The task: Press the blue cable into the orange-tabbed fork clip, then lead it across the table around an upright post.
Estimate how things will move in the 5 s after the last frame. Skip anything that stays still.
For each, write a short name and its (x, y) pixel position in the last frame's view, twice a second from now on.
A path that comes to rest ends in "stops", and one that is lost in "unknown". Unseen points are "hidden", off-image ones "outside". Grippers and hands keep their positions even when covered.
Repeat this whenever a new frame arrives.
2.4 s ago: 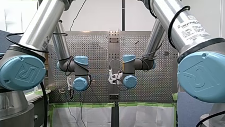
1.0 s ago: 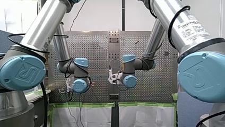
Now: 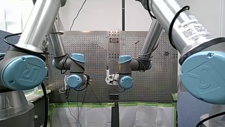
robot's left gripper: (87, 79) (90, 72) (88, 74) (85, 81) (85, 83) (83, 87) (80, 87) stops
robot's right gripper: (118, 76) (119, 70) (119, 76) (117, 81) (116, 86) (115, 87) (112, 86) (114, 87) (114, 87) (114, 87) (115, 89)

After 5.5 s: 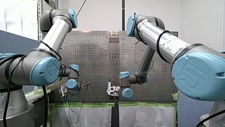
robot's right gripper: (115, 89) (115, 88) (115, 88) (116, 91) (117, 90) (117, 87) (121, 86) stops

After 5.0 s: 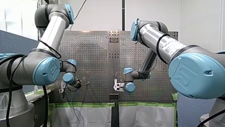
robot's left gripper: (79, 85) (79, 89) (83, 89) (85, 88) (86, 86) (86, 86) (85, 86) (84, 87) (87, 86) (90, 83) (97, 81)

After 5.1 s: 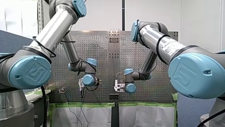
robot's right gripper: (123, 87) (123, 87) (123, 87) (123, 87) (123, 87) (123, 88) (123, 88) (123, 88) (123, 88) (124, 86) (124, 79)

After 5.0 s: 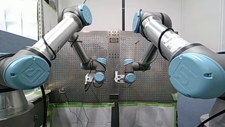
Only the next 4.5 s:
blue cable: (85, 99) (86, 96) (86, 95) (86, 93) (87, 91) (87, 89) (87, 88) (87, 86) (88, 85) (88, 83)
robot's left gripper: (100, 80) (103, 73) (105, 70) (107, 67) (107, 64) (107, 59) (108, 56) (109, 53) (110, 51) (112, 47)
robot's right gripper: (124, 79) (124, 73) (124, 66) (124, 61) (124, 56) (125, 51) (127, 44) (129, 41) (131, 38) (134, 35)

